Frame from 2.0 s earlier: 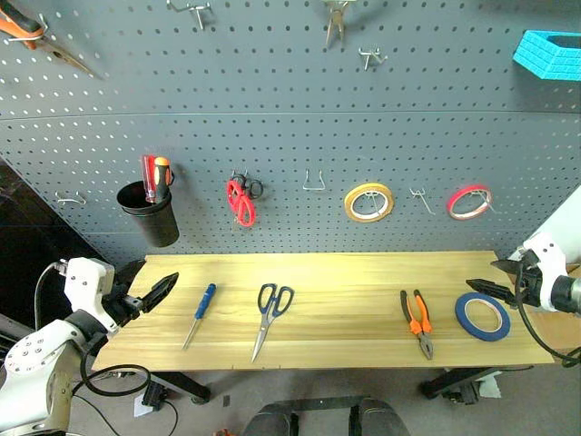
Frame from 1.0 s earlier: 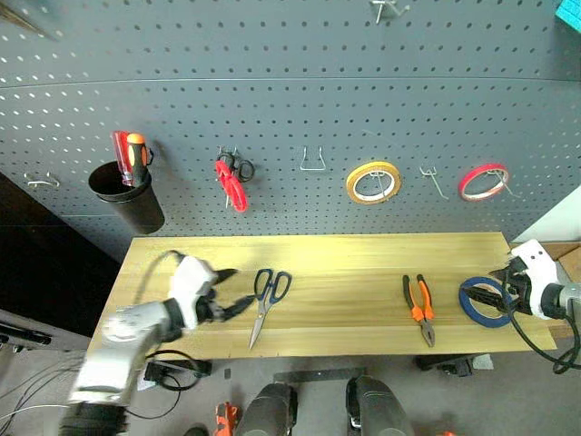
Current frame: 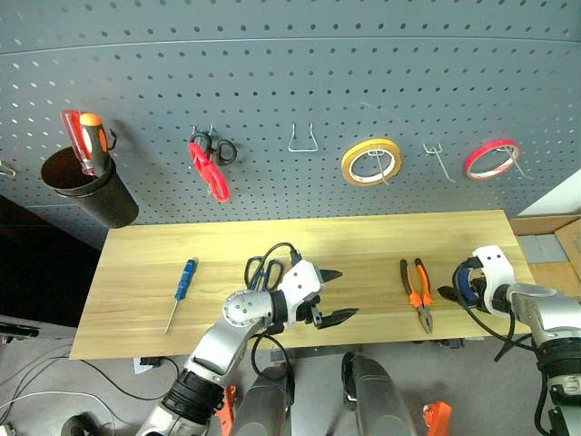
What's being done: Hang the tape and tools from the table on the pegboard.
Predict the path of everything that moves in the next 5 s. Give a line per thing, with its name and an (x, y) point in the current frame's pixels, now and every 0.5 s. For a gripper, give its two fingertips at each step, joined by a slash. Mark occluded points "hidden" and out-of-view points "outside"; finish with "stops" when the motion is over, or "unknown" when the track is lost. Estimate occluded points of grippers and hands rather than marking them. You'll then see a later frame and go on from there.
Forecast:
blue tape roll: (479, 283) (482, 282) (482, 260) (466, 214) (437, 183) (411, 160) (409, 156) (403, 155) (409, 159) (412, 159) (416, 160)
orange and black pliers: (418, 293) (418, 292) (416, 290) (409, 284) (407, 282) (403, 281) (406, 283) (404, 281) (408, 284) stops
blue-handled scissors: (260, 291) (259, 289) (256, 291) (249, 295) (248, 296) (247, 297) (249, 296) (248, 295) (251, 294) stops
blue-handled screwdriver: (182, 293) (181, 291) (179, 293) (171, 298) (169, 300) (166, 302) (170, 301) (169, 301) (172, 299) stops
red-handled scissors: (209, 173) (208, 169) (203, 170) (190, 172) (185, 174) (181, 175) (187, 175) (187, 175) (193, 173) (195, 172) (198, 171)
left gripper: (343, 273)/(360, 309) (339, 271)/(355, 307) (334, 243)/(352, 277) (327, 210)/(350, 243) (320, 204)/(345, 236) (314, 202)/(341, 232) (314, 217)/(339, 249) (300, 273)/(320, 306) (295, 288)/(314, 322) (291, 285)/(312, 318) (289, 281)/(310, 314)
right gripper: (438, 290)/(471, 280) (450, 286)/(473, 281) (456, 271)/(468, 266) (433, 233)/(449, 226) (406, 203)/(422, 195) (382, 179)/(398, 172) (381, 218)/(412, 202) (382, 263)/(418, 247) (389, 273)/(418, 261) (396, 279)/(418, 271) (404, 285)/(418, 281)

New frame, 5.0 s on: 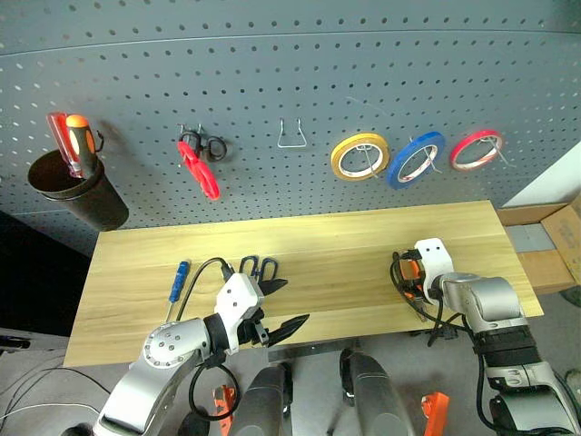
blue tape roll: (416, 160) (417, 158) (428, 162) (435, 159) (430, 158) (428, 159) stops
orange and black pliers: (411, 285) (369, 281) (378, 53) (298, 53) (290, 68) (290, 86) (292, 102) (298, 108) (302, 110) stops
blue-handled screwdriver: (175, 296) (172, 297) hidden hidden hidden hidden hidden (179, 289) stops
red-handled scissors: (198, 171) (194, 171) (205, 166) (211, 164) (205, 165) (205, 165) (206, 165) (207, 164) (209, 163) stops
left gripper: (289, 281)/(310, 314) (274, 228)/(303, 258) (245, 181)/(287, 207) (232, 203)/(274, 223) (226, 198)/(271, 215) (228, 191)/(274, 211) (225, 209)/(269, 228) (221, 232)/(260, 248) (218, 283)/(258, 289) (228, 294)/(266, 300) (240, 295)/(262, 301)
right gripper: (404, 285)/(418, 281) (360, 292)/(378, 272) (370, 50)/(385, 38) (274, 77)/(318, 46) (269, 83)/(310, 54) (274, 110)/(310, 81) (285, 149)/(319, 116) (299, 184)/(334, 144) (312, 277)/(330, 236) (311, 286)/(329, 246) (312, 281)/(331, 242)

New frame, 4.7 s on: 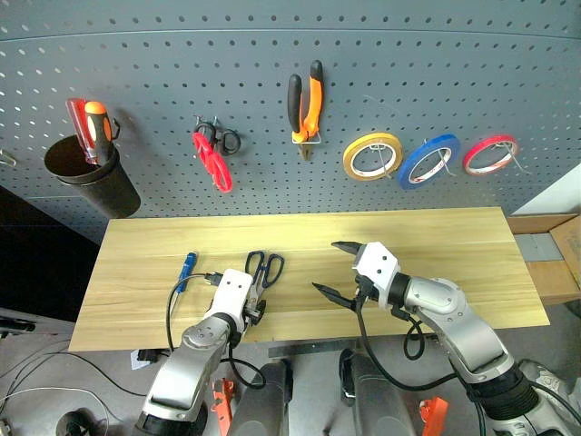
orange and black pliers: (306, 111) (305, 112) (308, 112) (313, 111) (310, 111) (311, 111) (312, 111) (310, 111) (312, 112) (318, 112) (317, 112)
blue-handled scissors: (260, 286) (259, 286) (248, 280) (241, 247) (225, 189) (218, 177) (218, 176) (218, 177) (223, 176) stops
red-handled scissors: (212, 163) (213, 164) (216, 163) (220, 162) (217, 162) (217, 163) (221, 162) (220, 161) (222, 160) stops
left gripper: (234, 293)/(266, 301) (243, 296)/(259, 301) (238, 293)/(245, 296) (229, 261)/(239, 265) (208, 207)/(223, 213) (203, 198)/(218, 204) (204, 197)/(219, 202) (208, 196)/(222, 200) (188, 223)/(217, 227) (158, 263)/(205, 266) (155, 275)/(196, 280)
right gripper: (311, 282)/(330, 243) (313, 280)/(332, 242) (312, 277)/(331, 239) (297, 244)/(320, 199) (292, 231)/(313, 182) (291, 233)/(312, 184) (289, 233)/(311, 185) (288, 233)/(310, 186) (287, 240)/(309, 192) (285, 256)/(305, 208) (287, 288)/(301, 242)

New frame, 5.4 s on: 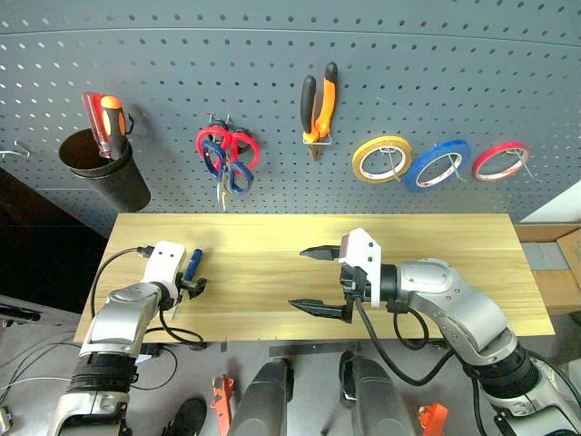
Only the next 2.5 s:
blue tape roll: (438, 166) (430, 164) (432, 179) (432, 184) (427, 186) (426, 187)
orange and black pliers: (318, 112) (308, 112) (321, 129) (324, 134) (321, 138) (320, 139)
blue-handled scissors: (226, 172) (219, 174) (238, 181) (242, 182) (240, 185) (239, 186)
blue-handled screwdriver: (187, 282) (184, 292) (194, 229) (154, 170) (116, 133) (107, 135)
red-handled scissors: (227, 157) (220, 159) (240, 168) (245, 170) (242, 173) (241, 174)
left gripper: (166, 277)/(205, 281) (180, 290)/(188, 292) (189, 224)/(202, 226) (146, 167)/(163, 170) (106, 129)/(127, 133) (83, 115)/(119, 121)
right gripper: (288, 301)/(299, 253) (291, 299)/(303, 252) (280, 263)/(293, 212) (281, 250)/(295, 199) (279, 250)/(291, 198) (278, 251)/(290, 197)

